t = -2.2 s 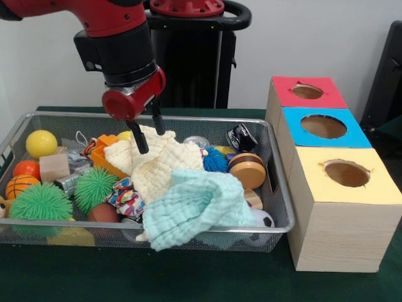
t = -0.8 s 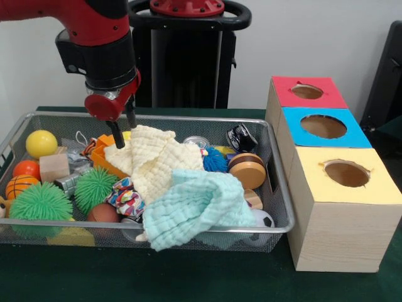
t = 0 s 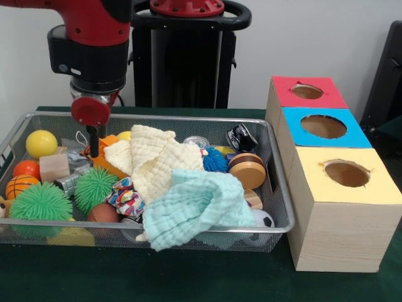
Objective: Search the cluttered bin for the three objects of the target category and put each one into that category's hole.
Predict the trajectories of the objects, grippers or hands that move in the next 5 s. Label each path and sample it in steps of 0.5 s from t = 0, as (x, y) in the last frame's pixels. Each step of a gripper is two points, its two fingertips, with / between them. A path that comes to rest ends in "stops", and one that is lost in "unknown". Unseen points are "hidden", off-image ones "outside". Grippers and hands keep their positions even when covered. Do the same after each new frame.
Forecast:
gripper: (102, 141)/(98, 155) (92, 135)/(90, 151) (85, 137)/(83, 153) (84, 141)/(82, 157) (90, 145)/(88, 162) (79, 148)/(78, 165) (70, 149)/(69, 166) (68, 149)/(66, 166) (86, 146)/(82, 163) (81, 145)/(77, 162) (81, 145)/(77, 162)

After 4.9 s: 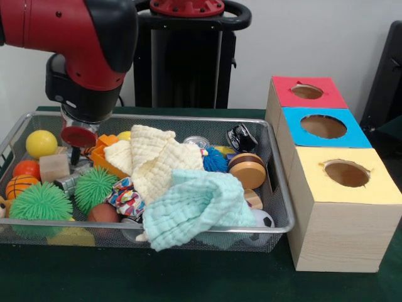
gripper: (81, 145)/(77, 162) (75, 144)/(70, 161) (79, 156)/(72, 172) (95, 162)/(88, 178) (101, 164)/(96, 180) (100, 162)/(96, 178) (99, 159)/(97, 175) (102, 156)/(100, 171) (102, 158)/(99, 173) stops

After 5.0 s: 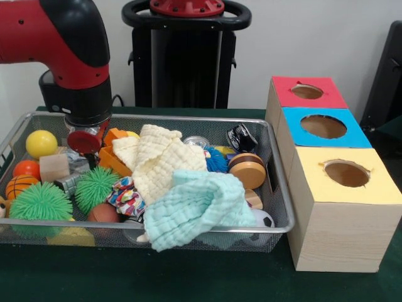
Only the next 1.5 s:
orange plastic toy: (119, 153) (122, 153) (128, 153) (127, 163)
gripper: (103, 160)/(100, 174) (109, 160)/(105, 174) (115, 158)/(112, 173) (118, 157)/(117, 172)

